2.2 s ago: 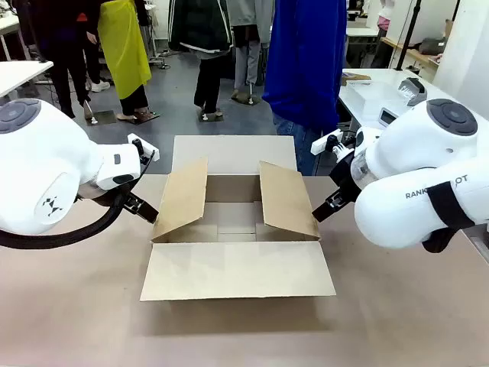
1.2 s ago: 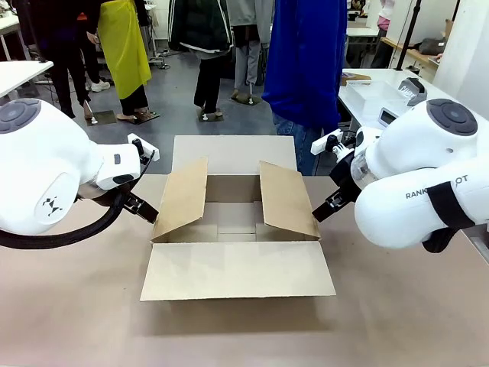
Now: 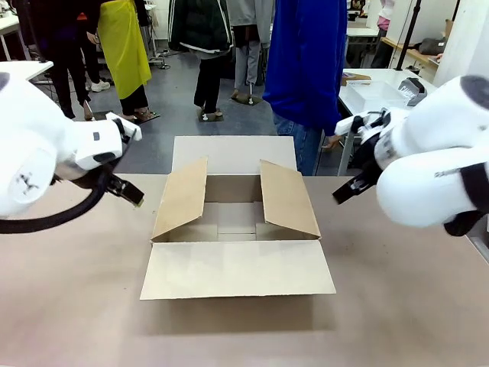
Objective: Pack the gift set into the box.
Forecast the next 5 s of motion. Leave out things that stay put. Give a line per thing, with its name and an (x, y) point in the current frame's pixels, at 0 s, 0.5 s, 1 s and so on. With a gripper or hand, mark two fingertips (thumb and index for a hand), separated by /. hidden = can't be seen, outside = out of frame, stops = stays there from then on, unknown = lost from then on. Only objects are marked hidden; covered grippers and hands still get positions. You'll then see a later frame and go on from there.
grey pouch with black zipper: (413, 93) (413, 93) (413, 93) (413, 93) (413, 93) (413, 93) hidden hidden hidden (380, 93) (380, 93)
hand on the left: (336, 145)/(324, 149) (337, 145)/(323, 151) (336, 146)/(322, 151) (335, 146)/(320, 151) (330, 147)/(315, 151) (327, 147)/(312, 151) outside outside outside outside outside
hand on the right: outside outside outside (402, 67)/(413, 67) (404, 71)/(415, 72) (405, 74)/(416, 75) outside outside outside outside (401, 79)/(412, 77)
robot's left gripper: (139, 202)/(110, 187) (97, 127)/(80, 132) outside outside outside (139, 155)/(134, 166) (130, 147)/(124, 160) (180, 161)/(155, 171) (186, 160)/(160, 170) (191, 168)/(160, 175) (213, 183)/(173, 181)
robot's right gripper: (366, 184)/(337, 198) (416, 147)/(395, 132) outside outside (474, 163)/(472, 132) (348, 177)/(320, 180) (355, 171)/(328, 171) (318, 172)/(287, 169) (293, 182)/(259, 180) (293, 196)/(259, 195) (293, 195)/(259, 194)

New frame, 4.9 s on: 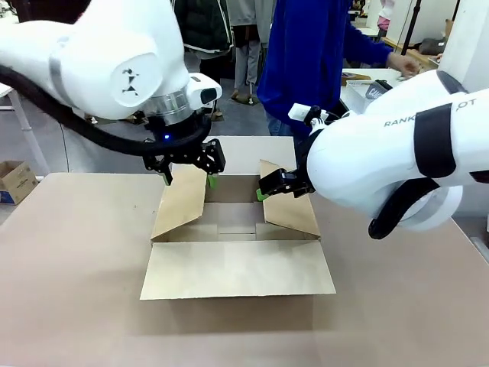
hand on the right: (406, 77)/(417, 75) (382, 85)/(393, 86) (359, 93)/(369, 98) (393, 85)/(406, 88) outside outside (358, 91)/(366, 95) (355, 83)/(364, 87) outside outside outside
robot's left gripper: (212, 185)/(171, 182) (213, 185)/(172, 183) (212, 190)/(173, 187) (204, 194)/(166, 188) (173, 176)/(131, 172) (146, 184)/(105, 188) stops
robot's right gripper: (293, 195)/(259, 194) (293, 195)/(259, 194) (293, 195)/(259, 194) (293, 195)/(259, 194) (293, 195)/(259, 194) (293, 195)/(259, 194) (293, 195)/(259, 194) (298, 199)/(263, 204) (285, 155)/(249, 167) (278, 186)/(244, 198) (297, 188)/(263, 202)

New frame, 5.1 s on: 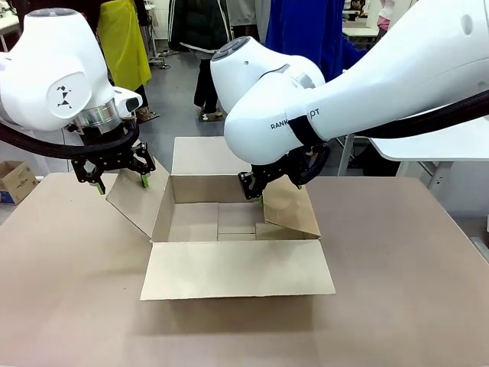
robot's right gripper: (298, 188)/(264, 202) (297, 188)/(263, 203) (315, 163)/(278, 179) (356, 144)/(315, 156) (378, 159)/(339, 163) (333, 175)/(296, 175) (275, 179)/(240, 186) (281, 176)/(249, 191) (300, 180)/(267, 198) (318, 171)/(282, 186) (353, 161)/(313, 169)

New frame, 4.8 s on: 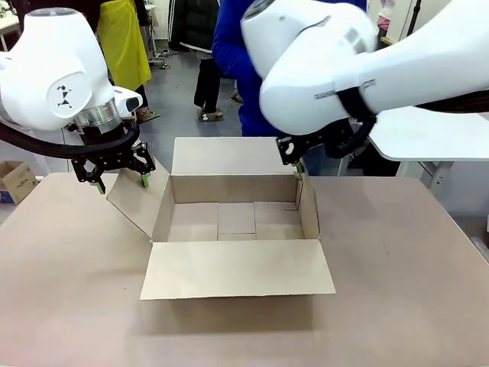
white plastic basket: hidden (330, 103) (330, 104) (325, 101) (292, 101) (241, 153) (232, 209) (232, 216) stops
white digital clock: hidden (293, 99) (293, 99) (289, 96) (253, 93) (197, 143) (189, 202) (190, 214) stops
grey pouch with black zipper: hidden (335, 103) (335, 104) (331, 101) (300, 100) (250, 157) (243, 217) (244, 226) stops
hand on the left: outside (284, 83)/(283, 98) (285, 83)/(284, 98) (282, 79)/(280, 94) (250, 74)/(242, 89) (195, 126)/(179, 138) (189, 185)/(166, 203) (195, 194)/(166, 217) outside outside outside
hand on the right: outside outside outside outside (332, 87)/(340, 97) (298, 138)/(307, 148) (283, 185)/(298, 198) (276, 191)/(297, 207) outside outside (302, 173)/(308, 180)
robot's left gripper: (145, 185)/(105, 190) (145, 185)/(105, 190) (145, 185)/(105, 190) (145, 185)/(105, 190) (145, 185)/(105, 190) (145, 185)/(105, 190) (145, 185)/(105, 190) (145, 185)/(105, 190) (145, 185)/(105, 190) (98, 133)/(68, 158) (39, 162)/(41, 200)
robot's right gripper: (340, 157)/(302, 170) (368, 185)/(328, 185) (369, 194)/(330, 192) (369, 192)/(330, 190) (370, 192)/(330, 190) (370, 192)/(330, 190) (370, 192)/(330, 190) (370, 192)/(330, 190) (369, 191)/(329, 190) (423, 135)/(387, 108) (475, 221)/(460, 176)

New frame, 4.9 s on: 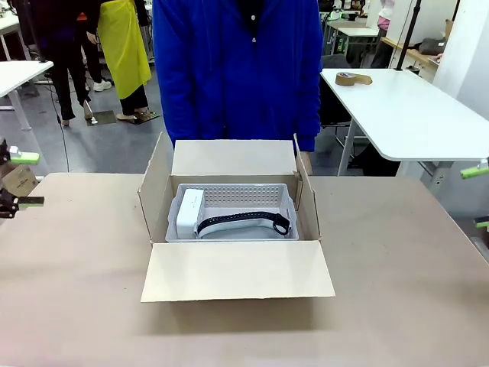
brown cardboard box: (237, 223) (237, 223) (237, 223) (237, 223) (237, 225) (239, 227) (242, 229) (244, 231) (241, 231) stops
hand on the left: outside outside (150, 145)/(157, 164) (186, 187)/(180, 191) (136, 212)/(154, 237) (140, 211)/(154, 240) (180, 192)/(171, 214) (213, 177)/(185, 193) (217, 177)/(187, 192) stops
hand on the right: (303, 172)/(308, 178) (301, 176)/(307, 185) (326, 156)/(349, 174) (281, 180)/(290, 188) (283, 180)/(291, 180) (283, 187)/(293, 187) (281, 198)/(295, 203) (280, 204)/(297, 214) (276, 190)/(294, 204) (273, 178)/(291, 195) (273, 178)/(291, 195)
robot's left gripper: (36, 159)/(40, 197) (43, 146)/(39, 183) (41, 148)/(37, 185) (42, 148)/(37, 185) (42, 148)/(37, 185) (42, 148)/(37, 185) (42, 148)/(37, 185) (42, 148)/(37, 185) (42, 148)/(37, 185) (58, 147)/(54, 181) (186, 158)/(181, 176)
robot's right gripper: (476, 219)/(461, 173) (474, 188)/(453, 145) (477, 193)/(456, 150) (477, 193)/(456, 150) (477, 193)/(456, 150) (477, 193)/(456, 150) (477, 193)/(456, 150) (477, 193)/(456, 150) (477, 193)/(456, 150) (457, 193)/(435, 152) (305, 213)/(286, 191)

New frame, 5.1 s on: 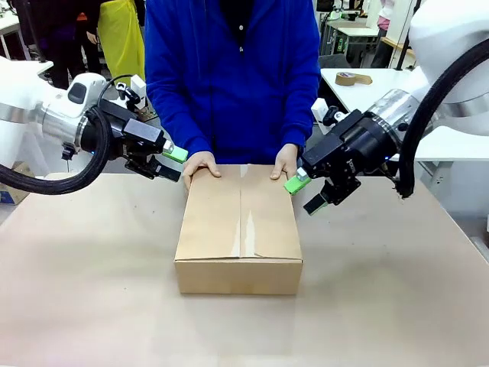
hand on the left: (219, 177)/(189, 191) (219, 177)/(189, 191) (219, 177)/(189, 191) (219, 177)/(189, 191) (219, 177)/(189, 191) (219, 177)/(189, 191) (219, 177)/(189, 191) (219, 177)/(189, 191) (218, 174)/(189, 188) (211, 164)/(189, 174) outside
hand on the right: (273, 178)/(291, 195) (273, 178)/(291, 195) (273, 178)/(291, 195) (273, 178)/(291, 195) (273, 178)/(291, 195) (273, 178)/(291, 195) (273, 178)/(291, 195) (273, 178)/(291, 195) (274, 175)/(291, 191) (279, 166)/(291, 176) (288, 172)/(294, 176)
robot's left gripper: (185, 158)/(179, 176) (185, 151)/(184, 155) (184, 177)/(192, 149) (187, 177)/(195, 149) (195, 205)/(203, 175) (197, 214)/(205, 187) (198, 214)/(204, 189) (204, 216)/(210, 191) stops
robot's right gripper: (307, 212)/(287, 189) (284, 199)/(272, 198) (277, 152)/(276, 168) (270, 156)/(272, 176) (258, 191)/(260, 214) (262, 193)/(263, 214) (263, 194)/(264, 215) (268, 194)/(269, 214) stops

